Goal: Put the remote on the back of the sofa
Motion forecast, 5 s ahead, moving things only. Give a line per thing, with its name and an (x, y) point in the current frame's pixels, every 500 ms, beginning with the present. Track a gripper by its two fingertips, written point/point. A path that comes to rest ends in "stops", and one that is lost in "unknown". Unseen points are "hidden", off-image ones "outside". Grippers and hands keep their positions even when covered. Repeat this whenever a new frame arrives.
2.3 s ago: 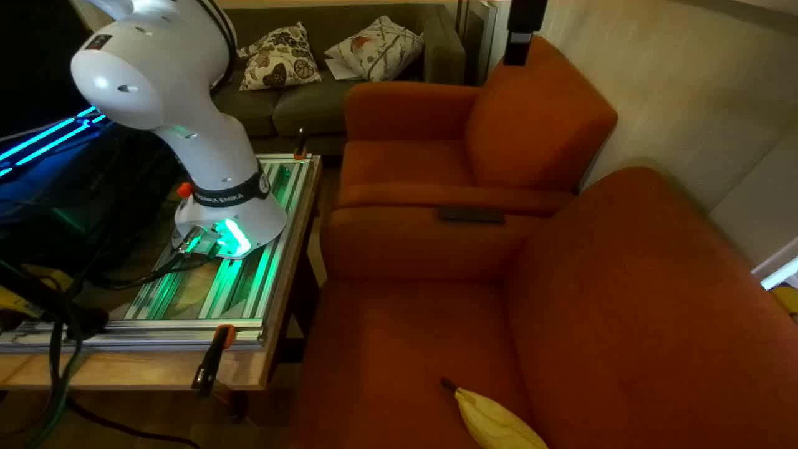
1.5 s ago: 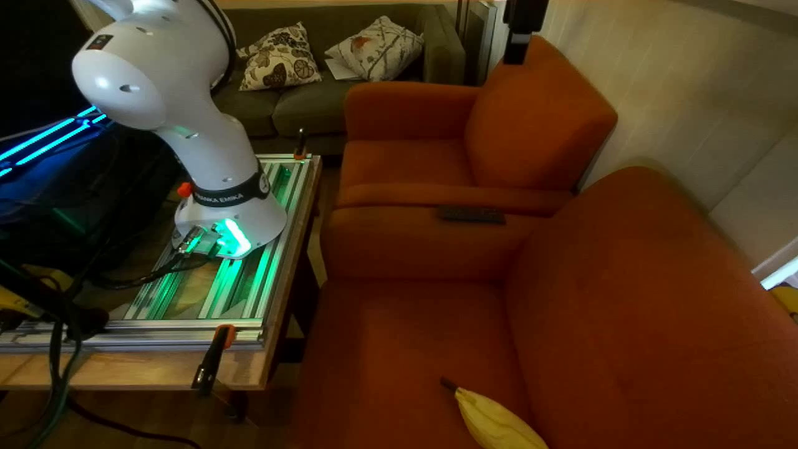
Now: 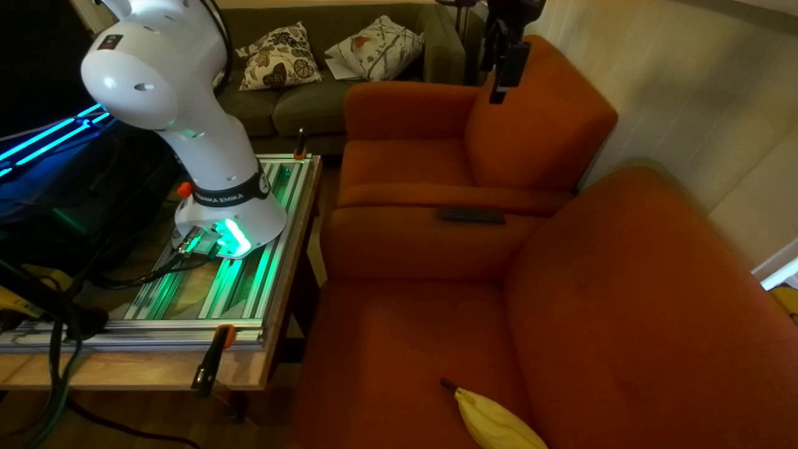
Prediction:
gripper: (497, 103)/(488, 74) (495, 128)/(487, 99) (486, 160)/(479, 131) (482, 166)/(475, 137) (479, 171)/(471, 143) (474, 187)/(469, 160) (465, 200)/(462, 173) (464, 212)/(462, 184) (460, 218)/(458, 190) (455, 225)/(453, 201) (453, 224)/(451, 209)

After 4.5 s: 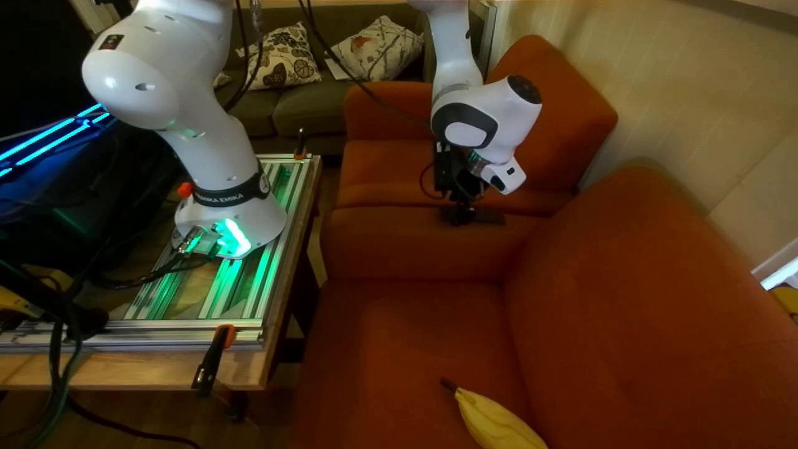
black remote control: (471, 216) (472, 218) (473, 220) (473, 220) (473, 218) (487, 206) (508, 190) (527, 176) (531, 174) (553, 175) (587, 179)
gripper: (455, 225)/(453, 202) (453, 224)/(451, 209) (459, 229)/(456, 202) (469, 226)/(466, 206) (469, 225)/(466, 211) (482, 214)/(478, 200) (506, 192)/(501, 177) (526, 181)/(523, 165) (527, 181)/(524, 165) (540, 183)/(543, 167) (571, 187)/(583, 172)

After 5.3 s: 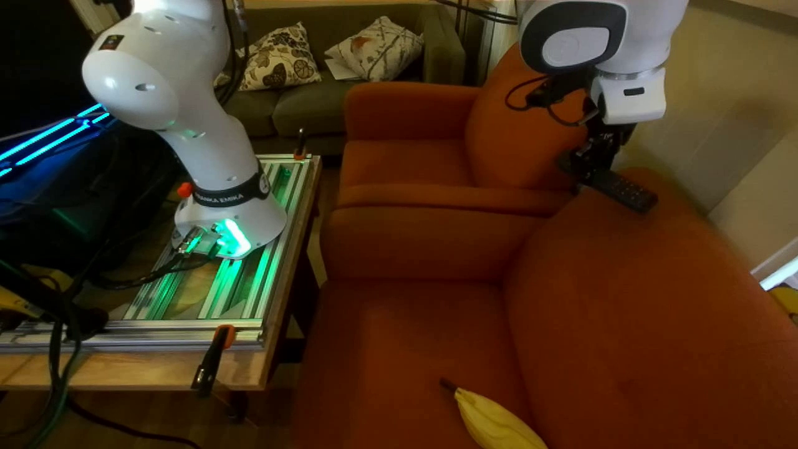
black remote control: (605, 181) (612, 183) (628, 188) (657, 192) (677, 197) (693, 201) stops
gripper: (587, 183)/(604, 169) (590, 183)/(608, 170) (605, 186)/(631, 177) (632, 184)/(661, 176) (653, 188)/(683, 179) (663, 197)/(692, 188) (667, 197)/(697, 188) (661, 196)/(712, 180) (661, 195)/(717, 177) (665, 190)/(723, 171) (643, 190)/(697, 170)

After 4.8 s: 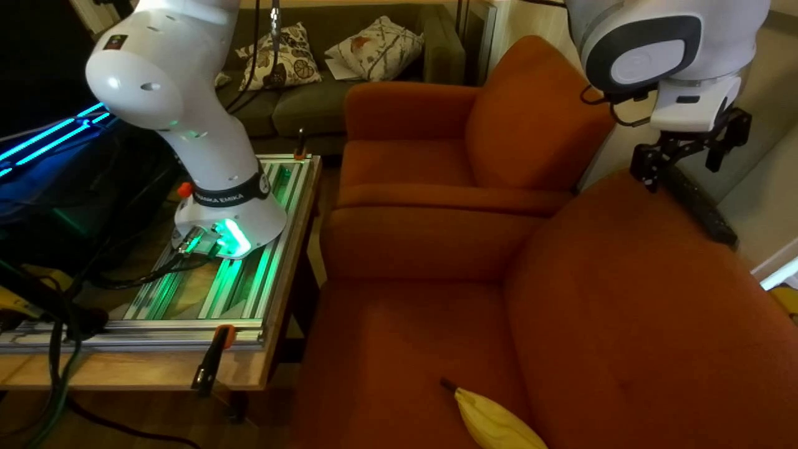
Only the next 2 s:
gripper: (654, 190)/(710, 171) (632, 188)/(682, 166) (605, 180)/(643, 152) (584, 180)/(606, 150) (573, 181)/(581, 150)

